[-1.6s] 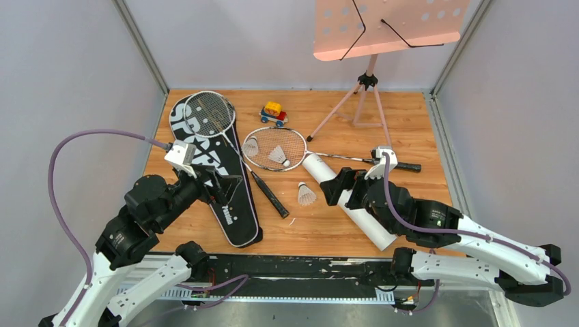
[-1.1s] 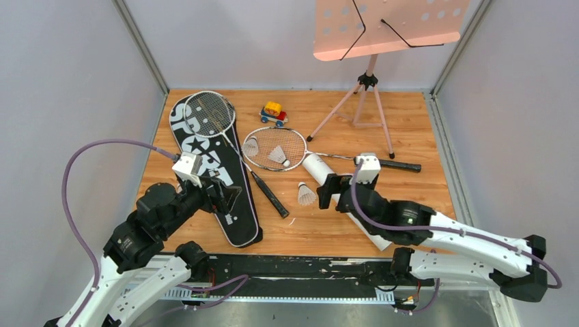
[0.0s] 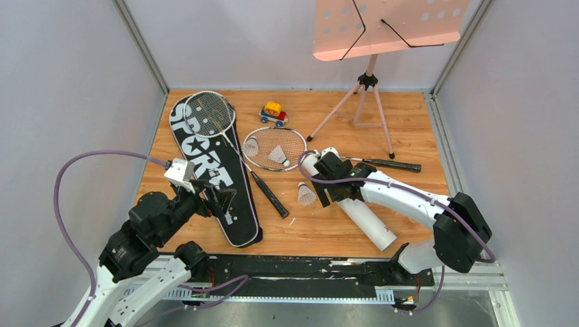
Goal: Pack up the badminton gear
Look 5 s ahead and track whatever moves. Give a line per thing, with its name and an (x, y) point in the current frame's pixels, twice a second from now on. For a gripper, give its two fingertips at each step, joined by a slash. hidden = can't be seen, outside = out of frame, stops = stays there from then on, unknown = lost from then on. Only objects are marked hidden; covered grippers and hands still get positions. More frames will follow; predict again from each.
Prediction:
white shuttlecock tube: (349, 201) (347, 203) (342, 205) (330, 209) (318, 214) (311, 221) (312, 223) (313, 226) (315, 225) (321, 221) (318, 206)
clear round tube lid: (388, 243) (382, 247) (375, 253) (364, 267) (353, 280) (350, 289) (354, 290) (361, 288) (379, 263) (378, 233) (374, 204)
robot's left gripper: (211, 181)/(236, 189) (210, 181)/(235, 189) (211, 182)/(235, 190) (220, 174)/(242, 192) (244, 154)/(256, 184) (278, 169)/(278, 200) (297, 179)/(287, 204) (298, 182)/(289, 202) (284, 190)/(281, 210) (268, 197)/(271, 218) (264, 196)/(270, 217)
robot's right gripper: (327, 199)/(349, 188) (330, 203)/(352, 192) (335, 203)/(350, 195) (322, 188)/(338, 182) (306, 208)/(316, 203) (300, 218)/(307, 215) (300, 221)/(307, 219) (301, 223)/(307, 221) (309, 213)/(318, 204) (349, 200)/(356, 185) (349, 199)/(357, 185)

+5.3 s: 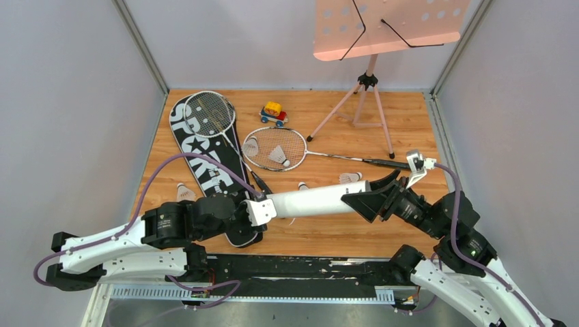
white shuttlecock tube: (314, 201) (306, 199) (299, 196) (294, 194) (292, 194) (290, 193) (286, 192) (283, 190) (281, 189) (281, 189) (276, 186)
clear round tube lid: (367, 195) (354, 190) (340, 185) (331, 182) (326, 181) (328, 185) (334, 193) (339, 201) (343, 210) (347, 219) (347, 220)
robot's left gripper: (260, 196)/(267, 217) (259, 192)/(268, 217) (271, 190)/(280, 215) (269, 194)/(277, 217) (263, 195)/(271, 216) (262, 195)/(271, 216) (261, 194)/(269, 215) (250, 190)/(260, 209) stops
robot's right gripper: (342, 196)/(348, 188) (326, 188)/(332, 181) (315, 186)/(321, 179) (314, 188)/(320, 181) (327, 188)/(332, 181) (329, 186)/(331, 183) (336, 178)/(336, 177) (348, 181)/(348, 181) (355, 218)/(356, 218) (358, 214)/(362, 219) (349, 183)/(362, 185)

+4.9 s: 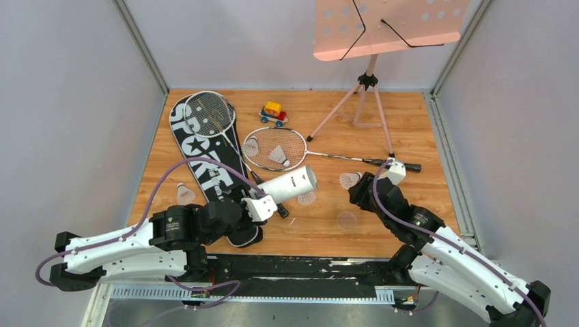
white shuttlecock tube: (280, 189) (265, 180) (265, 180) (268, 181) (277, 187) (286, 200) (291, 214) (295, 216) (292, 214) (289, 212) (284, 204)
white shuttlecock: (350, 180) hidden hidden (344, 169) (342, 178) (335, 197) (327, 214) (323, 216) hidden hidden hidden
robot's left gripper: (248, 189)/(258, 208) (238, 183)/(250, 201) (237, 183)/(250, 201) (239, 183)/(251, 202) (246, 188)/(256, 206) (255, 197)/(262, 218) (263, 203)/(266, 225) (264, 204)/(266, 225) (261, 202)/(264, 224) stops
robot's right gripper: (351, 190)/(363, 193) (344, 181)/(356, 180) (354, 182)/(361, 180) (355, 175)/(355, 175) (349, 174)/(350, 174) (340, 207)/(340, 206) (331, 215)/(332, 214) (325, 216)/(328, 209) (320, 214)/(325, 206) (311, 205)/(317, 199) (310, 203)/(317, 196)

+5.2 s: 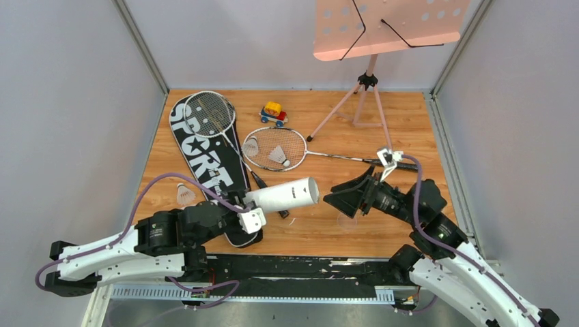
white shuttlecock tube: (280, 197) (240, 170) (234, 165) (234, 165) (236, 166) (246, 171) (264, 183) (275, 195) (280, 202) stops
white shuttlecock: hidden (306, 193) (306, 193) (306, 193) (305, 188) (315, 184) (326, 192) (326, 198) (322, 200) (314, 199) hidden
robot's left gripper: (250, 191)/(258, 211) (218, 172)/(234, 188) (213, 170)/(230, 186) (213, 170)/(230, 186) (213, 170)/(230, 186) (223, 173)/(238, 190) (240, 181)/(252, 200) (252, 192)/(260, 212) stops
robot's right gripper: (324, 196)/(330, 188) (323, 191)/(334, 183) (304, 207)/(312, 192) (305, 195)/(308, 189) (308, 184)/(309, 183) (321, 178)/(322, 178) (337, 191)/(337, 191) (346, 193)/(346, 192) (323, 200)/(324, 199) (312, 202)/(323, 193) (305, 200)/(318, 188)

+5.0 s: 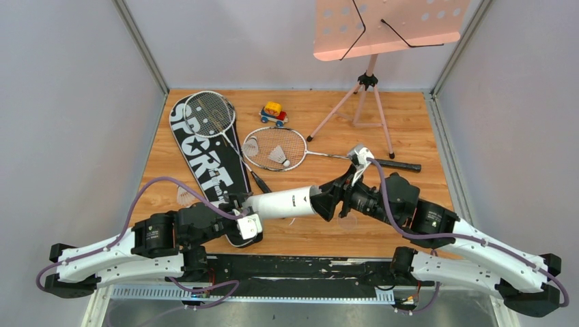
white shuttlecock tube: (281, 203) (284, 207) (275, 197) (251, 170) (227, 156) (222, 153) (219, 153) (220, 153) (225, 158) (245, 180) (265, 194)
white shuttlecock: hidden hidden hidden hidden hidden hidden hidden hidden hidden (275, 178) (291, 188)
white shuttlecock: (279, 156) (279, 156) (279, 156) (279, 156) (279, 156) (279, 156) (279, 158) (279, 162) (297, 166) (319, 168) (330, 184)
robot's left gripper: (254, 195)/(261, 216) (255, 197)/(260, 218) (249, 190)/(256, 210) (222, 172)/(236, 188) (198, 167)/(218, 179) (195, 167)/(215, 178) (193, 166)/(213, 178) (194, 166)/(214, 178) (199, 167)/(219, 179) (224, 177)/(239, 195) (245, 187)/(254, 208)
robot's right gripper: (305, 200)/(318, 188) (296, 204)/(309, 189) (306, 199)/(320, 182) (302, 180)/(319, 169) (289, 148)/(306, 151) (274, 141)/(290, 147) (278, 148)/(287, 152) (287, 148)/(287, 148) (304, 150)/(304, 150) (329, 145)/(330, 144) (335, 163)/(335, 162)

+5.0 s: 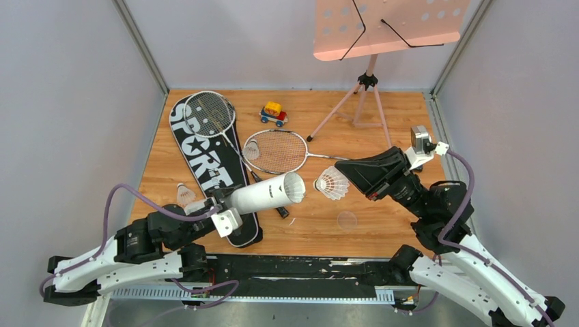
white shuttlecock tube: (265, 194) (270, 197) (270, 197) (271, 195) (273, 193) (270, 191) (268, 180) (262, 162) (257, 160) (256, 164) (276, 165)
white shuttlecock: (331, 183) (318, 186) (303, 191) hidden hidden hidden hidden hidden hidden hidden hidden
robot's left gripper: (244, 187)/(253, 208) (247, 189)/(256, 210) (247, 189)/(256, 210) (247, 189)/(255, 210) (249, 188)/(257, 209) (245, 186)/(254, 207) (264, 176)/(278, 194) (266, 157)/(283, 166) (262, 154)/(279, 158) (259, 159)/(275, 162) (258, 166)/(279, 174)
robot's right gripper: (335, 162)/(335, 161) (320, 164)/(320, 164) (310, 172)/(309, 164) (302, 178)/(305, 171) (289, 179)/(294, 172) (296, 178)/(305, 166) (318, 194)/(325, 168) (278, 212)/(289, 189) (253, 199)/(272, 183) (250, 201)/(263, 188) (267, 202)/(280, 190)

